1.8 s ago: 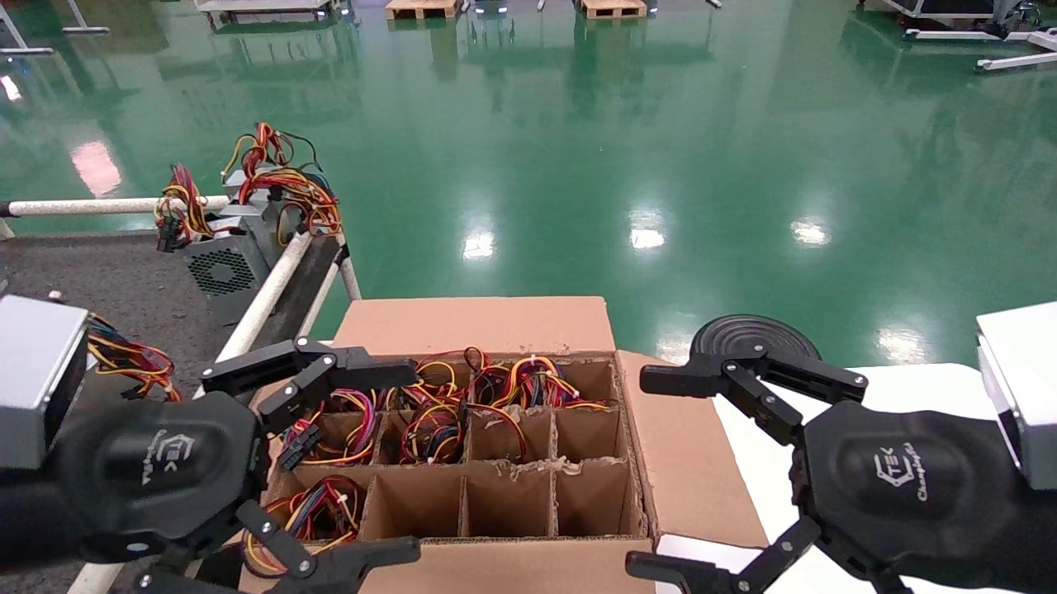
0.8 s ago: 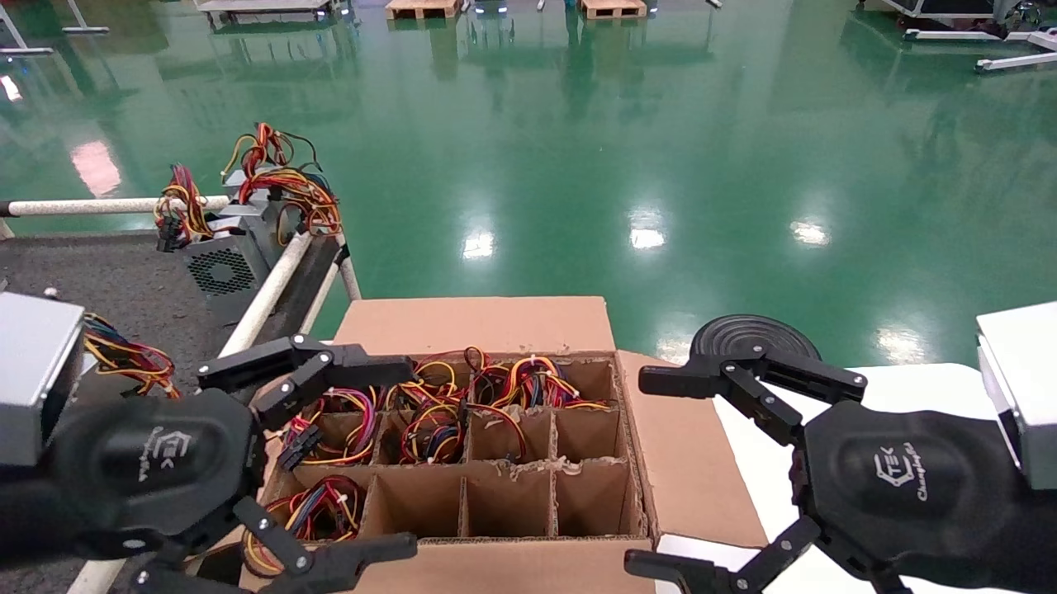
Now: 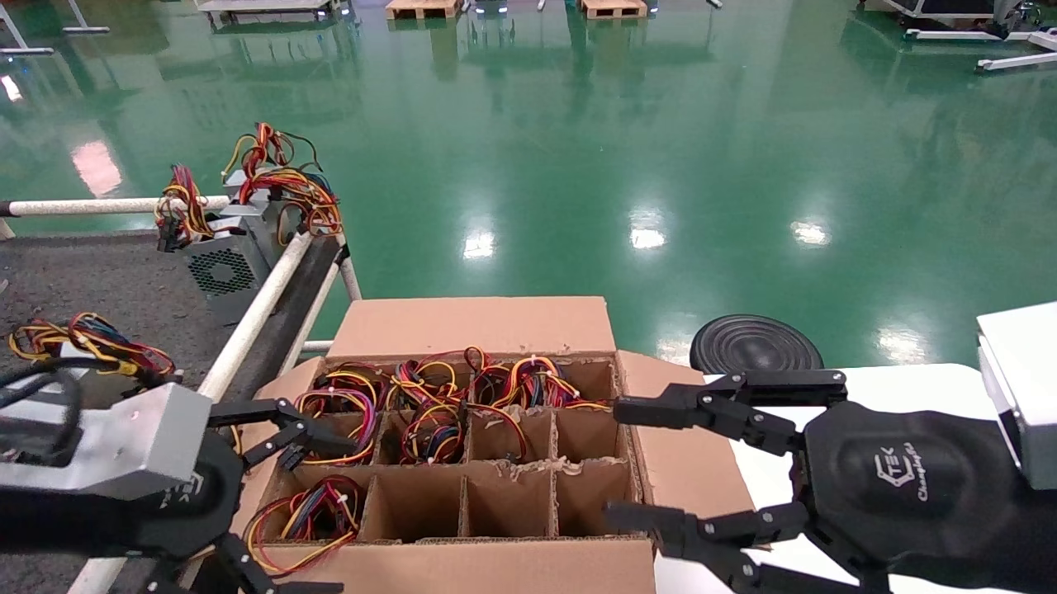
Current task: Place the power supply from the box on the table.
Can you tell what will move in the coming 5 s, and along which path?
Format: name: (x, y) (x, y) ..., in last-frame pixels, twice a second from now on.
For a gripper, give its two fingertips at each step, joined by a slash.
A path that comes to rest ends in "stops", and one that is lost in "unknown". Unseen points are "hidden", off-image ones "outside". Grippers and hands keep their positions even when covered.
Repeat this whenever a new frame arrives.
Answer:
left gripper: (353, 447)/(342, 589) (333, 453)/(329, 576) (312, 458)/(317, 563) (291, 464)/(304, 549) (294, 469)/(318, 552) (298, 482)/(325, 559) (302, 496)/(333, 565) (299, 506)/(337, 568) (292, 511)/(337, 569) (294, 514)/(348, 569) (299, 513)/(353, 561)
right gripper: (613, 409)/(606, 515) (611, 422)/(606, 498) (609, 436)/(605, 482) (608, 449)/(604, 465) stops

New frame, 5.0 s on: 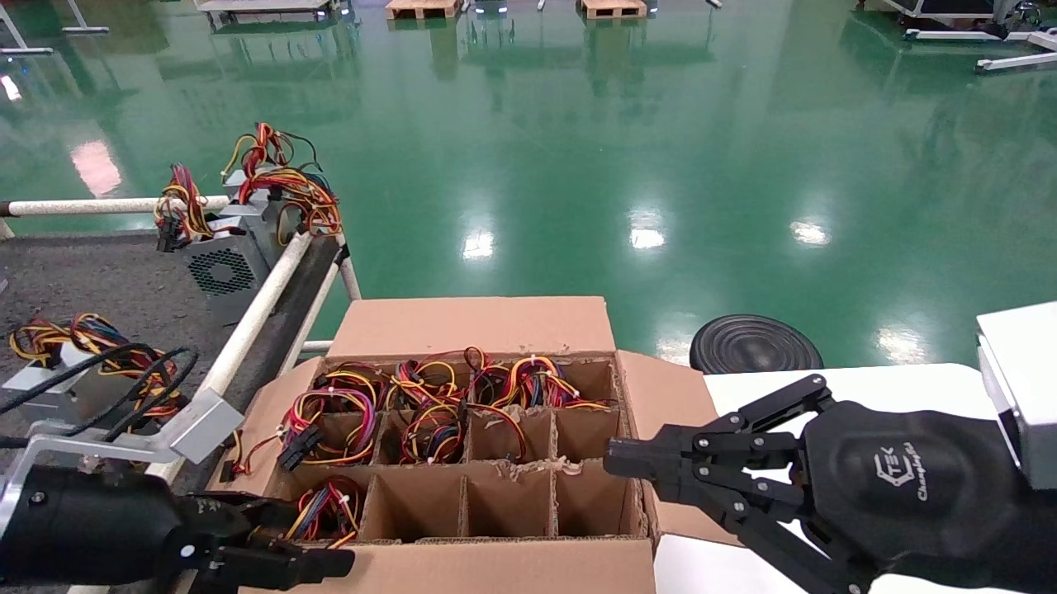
grey power supply with coloured cables: (320, 528) (320, 528) (320, 528) (320, 528) (322, 524) (331, 496) (341, 463) (352, 429) (434, 290) (378, 263) (314, 250)
left gripper: (299, 513)/(353, 561) (315, 520)/(351, 551) (330, 524)/(347, 540) (329, 524)/(341, 535) (326, 513)/(336, 521) (337, 444)/(346, 454) (352, 362)/(359, 373) (367, 280)/(372, 292) (367, 145)/(372, 158) (336, 119)/(340, 131) (286, 110)/(288, 120)

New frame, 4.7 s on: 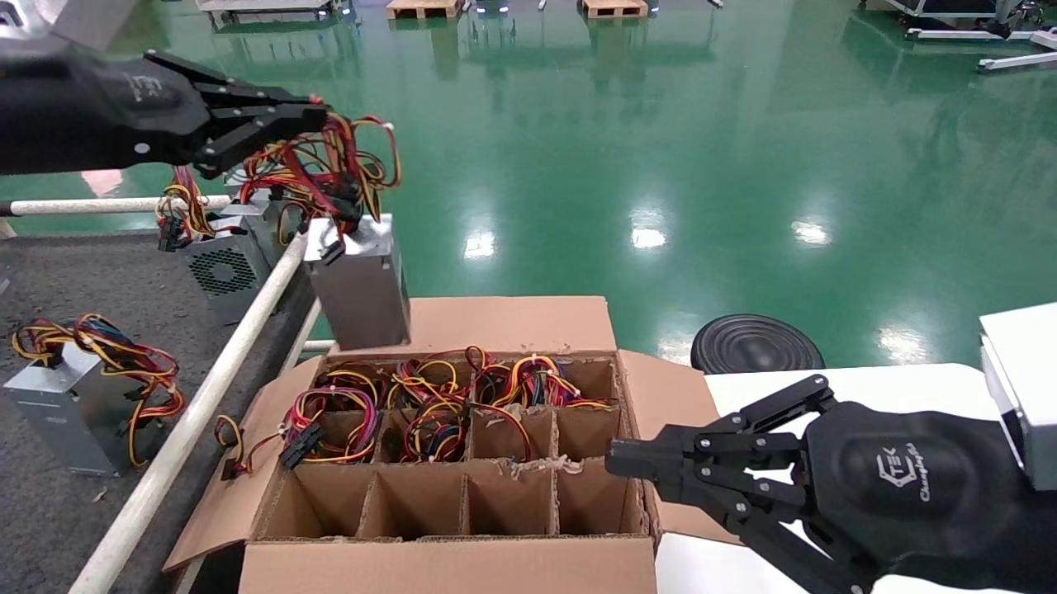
grey power supply with coloured cables: (355, 252) (287, 248) (222, 240) (159, 231) (122, 239) (106, 251) (103, 265) (132, 287) (148, 309) (149, 321) (155, 325)
left gripper: (324, 109)/(327, 120) (260, 110)/(262, 120) (192, 102)/(194, 112) (122, 87)/(124, 97) (75, 96)/(77, 106) (50, 111)/(52, 121) (40, 131)/(42, 141) (58, 167)/(59, 177) (79, 196)/(80, 206) (79, 221)/(81, 231) (95, 230)/(97, 239)

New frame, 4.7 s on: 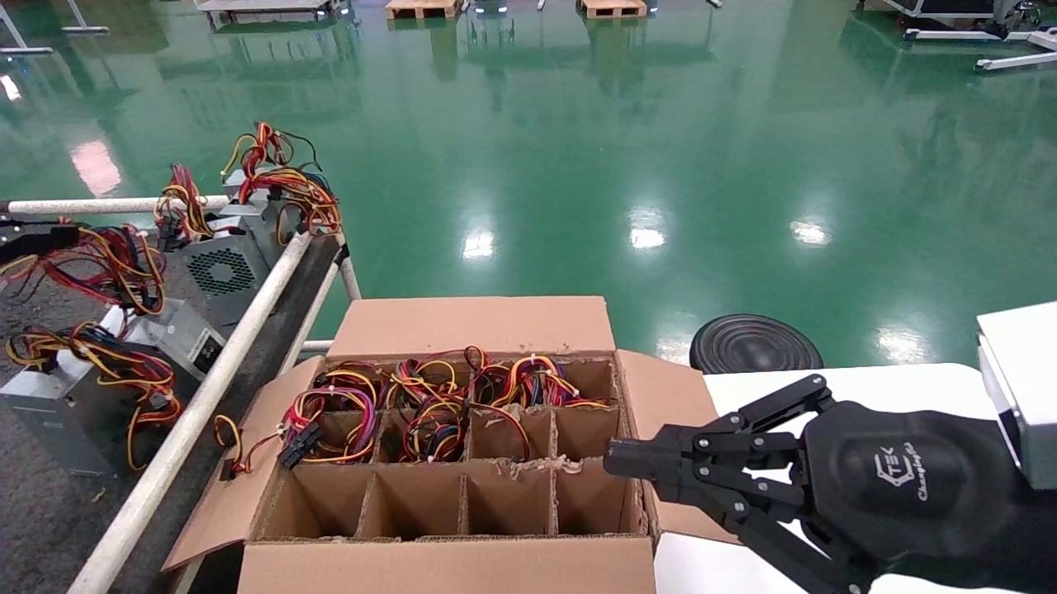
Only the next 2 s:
left gripper: (78, 231)/(79, 241) (106, 229)/(108, 238) (135, 226)/(137, 236) (138, 231)/(140, 241) (141, 237)/(143, 246)

